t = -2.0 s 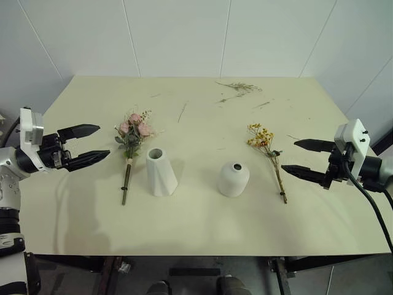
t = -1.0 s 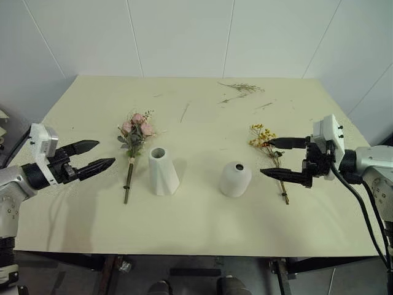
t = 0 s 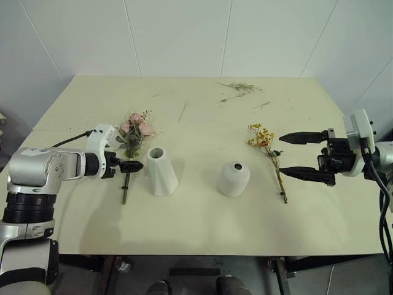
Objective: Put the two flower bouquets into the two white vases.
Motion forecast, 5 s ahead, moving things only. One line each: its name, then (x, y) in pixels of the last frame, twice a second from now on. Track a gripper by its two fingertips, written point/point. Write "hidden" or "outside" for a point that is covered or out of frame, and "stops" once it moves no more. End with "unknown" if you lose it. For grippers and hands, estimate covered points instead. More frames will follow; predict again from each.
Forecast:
pink rose bouquet: (133, 145) (133, 145) (133, 140) (120, 49) (127, 25) (134, 38) (146, 49) (157, 60) (166, 69) (169, 86) (173, 102)
left gripper: (125, 162)/(144, 166) (133, 162)/(142, 163) (131, 159)/(133, 157) (125, 87)/(128, 88) (139, 57)/(144, 59) (144, 77)/(148, 81) (151, 93)/(155, 96) (158, 109)/(162, 112) (164, 122)/(168, 125) (161, 125)/(167, 136) (155, 126)/(164, 145)

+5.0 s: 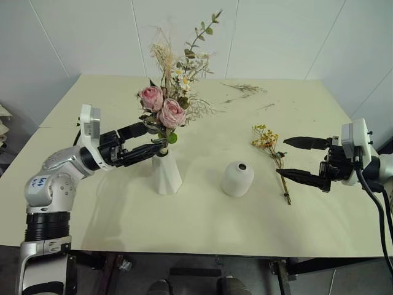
pink rose bouquet: (173, 102) (172, 108) (172, 113) (169, 116) stops
yellow flower bouquet: (270, 155) (270, 155) (270, 155) (270, 155) (270, 155) (257, 156) (260, 137) (272, 69) (262, 65) (247, 69) (242, 80)
left gripper: (155, 126)/(164, 145) (138, 129)/(141, 152) (121, 131)/(118, 159) (114, 136)/(109, 167) (115, 138)/(109, 169) (121, 143)/(114, 176) (143, 162)/(137, 198) (159, 170)/(157, 205) (158, 171)/(159, 206) (157, 175)/(158, 208) (153, 172)/(154, 206)
right gripper: (282, 141)/(276, 170) (285, 148)/(273, 168) (288, 154)/(271, 166) (292, 164)/(273, 170) (285, 171)/(273, 174) (274, 170)/(271, 171) (272, 157)/(270, 159) (277, 115)/(273, 117) (253, 118)/(249, 121) (244, 119)/(240, 122) (241, 127)/(237, 130)

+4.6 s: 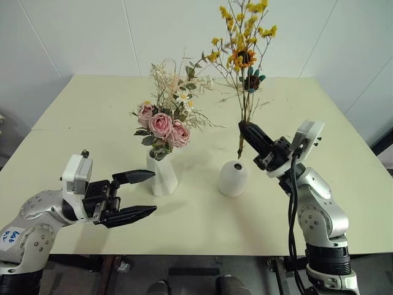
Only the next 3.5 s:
yellow flower bouquet: (245, 71) (242, 83) (238, 94) (235, 106) (232, 116) (232, 122) (234, 130) (234, 130)
left gripper: (155, 173)/(157, 208) (152, 172)/(154, 206) (149, 170)/(151, 203) (147, 169)/(150, 202) (148, 169)/(150, 202) (148, 167)/(151, 200) (148, 167)/(151, 199) (144, 167)/(145, 198)
right gripper: (243, 121)/(238, 124) (241, 129)/(237, 131) (240, 136)/(235, 139) (237, 144)/(233, 146) (237, 151)/(232, 154) (239, 155)/(232, 160) (248, 154)/(231, 172) (275, 160)/(264, 186)

